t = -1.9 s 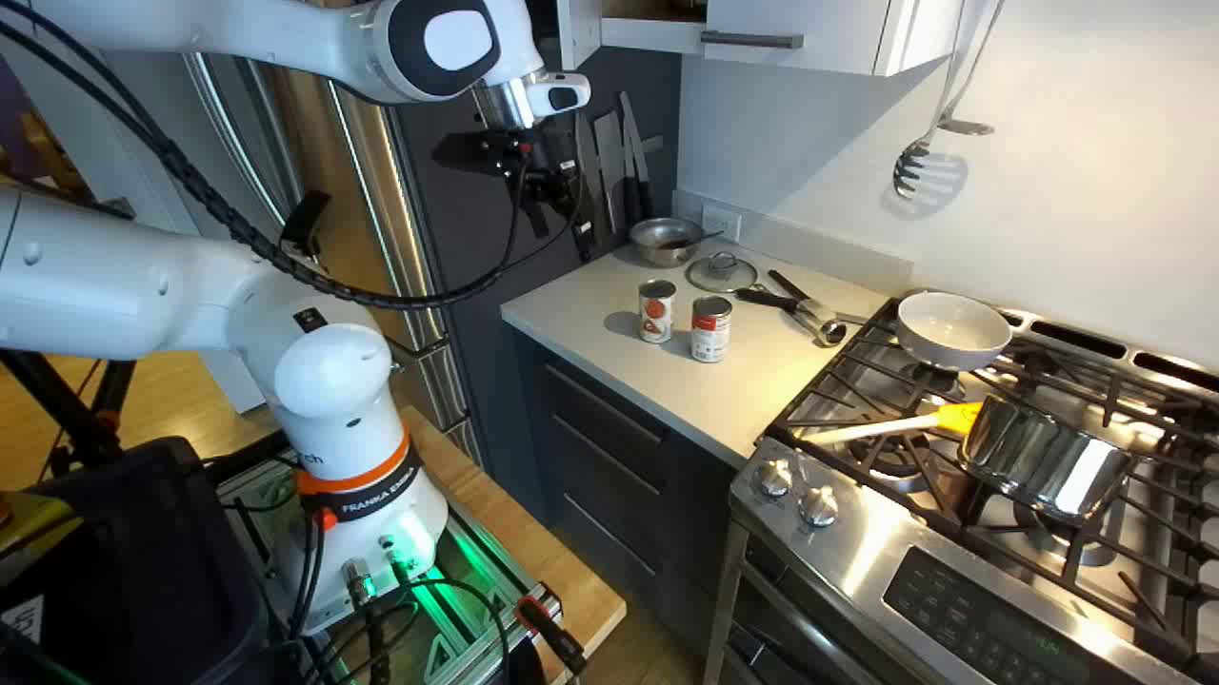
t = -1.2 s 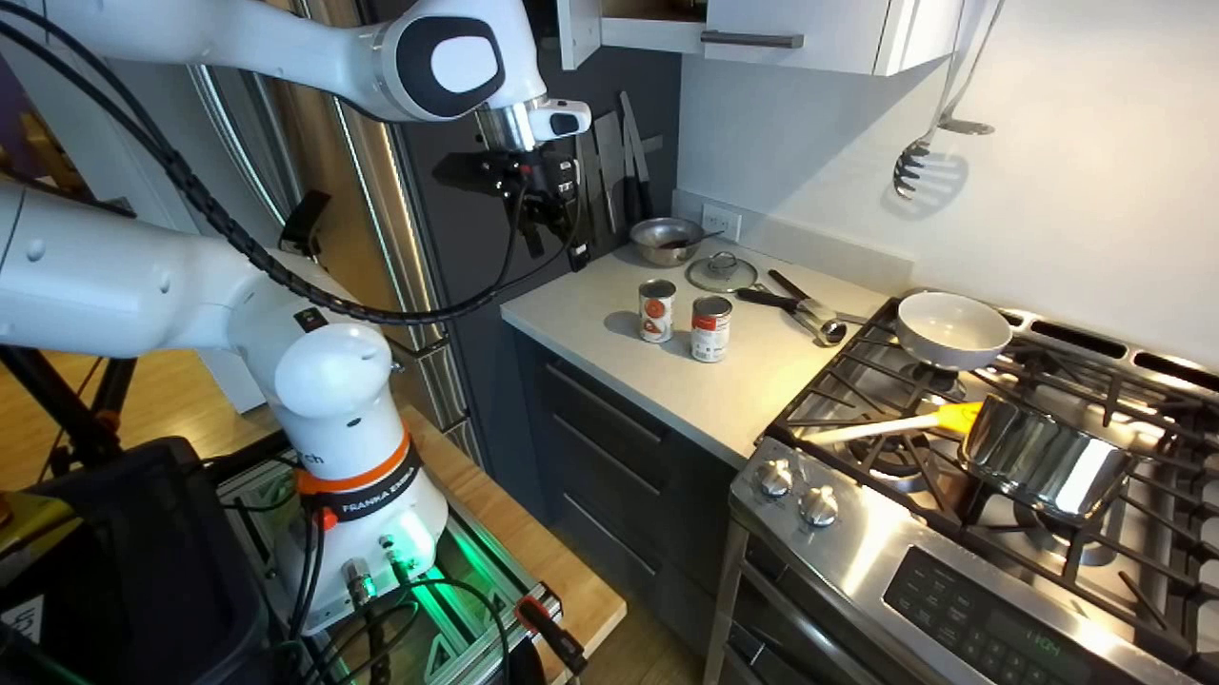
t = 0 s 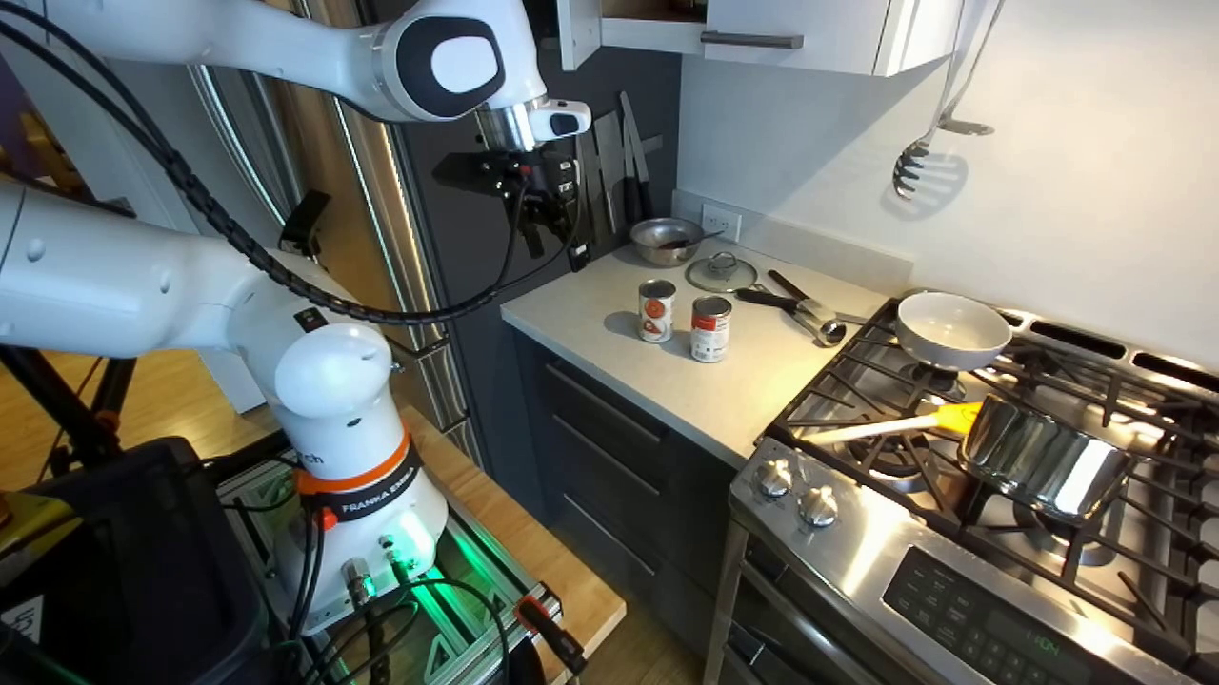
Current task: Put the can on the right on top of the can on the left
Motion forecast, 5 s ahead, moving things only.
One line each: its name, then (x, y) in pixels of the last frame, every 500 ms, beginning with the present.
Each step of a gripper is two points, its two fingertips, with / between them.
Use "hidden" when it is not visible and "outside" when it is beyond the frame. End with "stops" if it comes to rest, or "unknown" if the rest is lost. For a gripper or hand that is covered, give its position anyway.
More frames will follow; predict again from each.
gripper: (583, 270)/(544, 260) (583, 270)/(544, 260) (583, 270)/(544, 260) (583, 270)/(544, 260) (613, 273)/(571, 265) (651, 292)/(605, 283) (652, 287)/(605, 279) (674, 294)/(629, 282) (701, 306)/(654, 295) (721, 303)/(674, 295) (723, 306)/(678, 299)

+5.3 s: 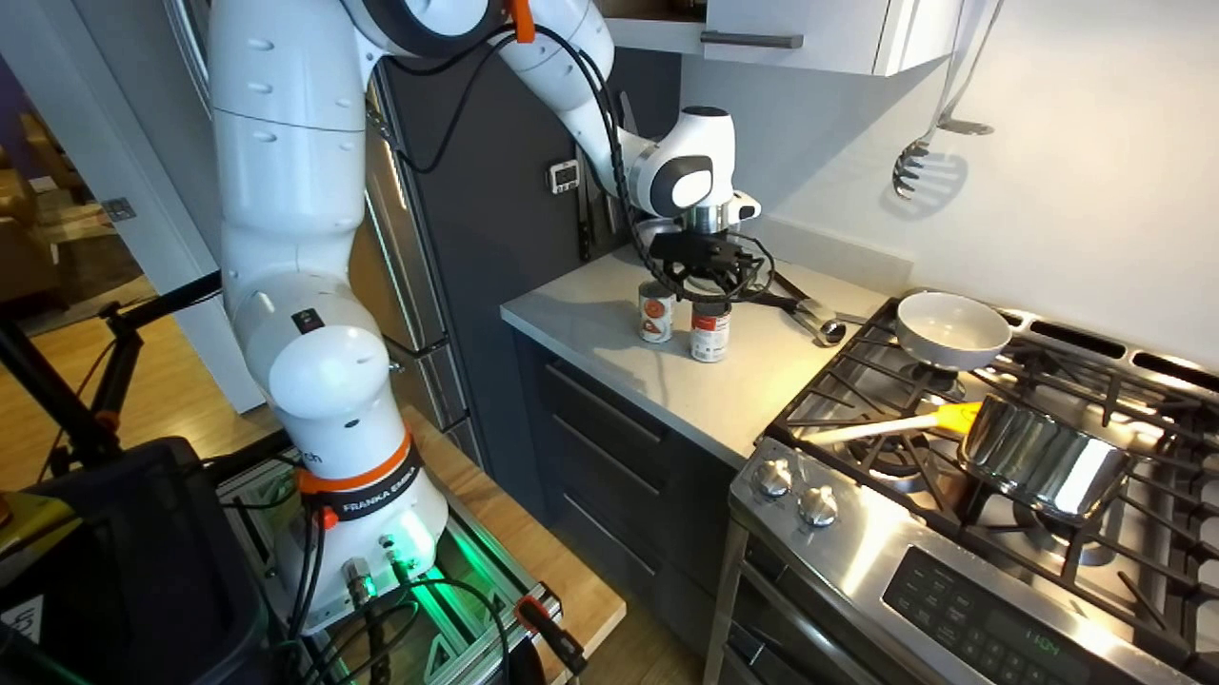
red and white soup can: (710, 329) (710, 329) (710, 329) (710, 329) (711, 325) (712, 313) (714, 301) (708, 284) (690, 264) (675, 251) (664, 248)
gripper: (727, 309)/(683, 301) (731, 314)/(686, 305) (733, 314)/(690, 304) (731, 315)/(695, 306) (731, 315)/(695, 306) (730, 312)/(694, 303) (735, 292)/(697, 285) (730, 267)/(692, 261) (712, 240)/(672, 237) (695, 226)/(656, 223) (683, 228)/(645, 226)

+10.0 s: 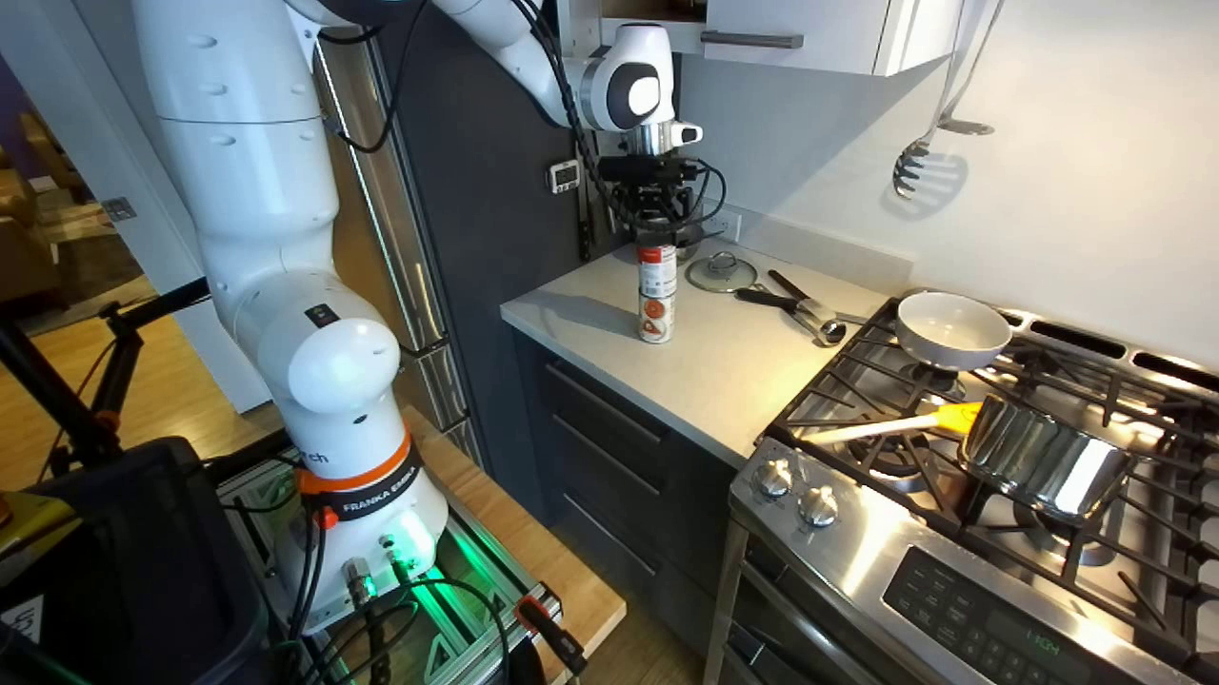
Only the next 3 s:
gripper: (676, 244)/(639, 242) (676, 244)/(638, 242) (674, 246)/(636, 243) (677, 245)/(633, 242) (676, 246)/(632, 242) (684, 219)/(638, 218) (693, 175)/(647, 177)

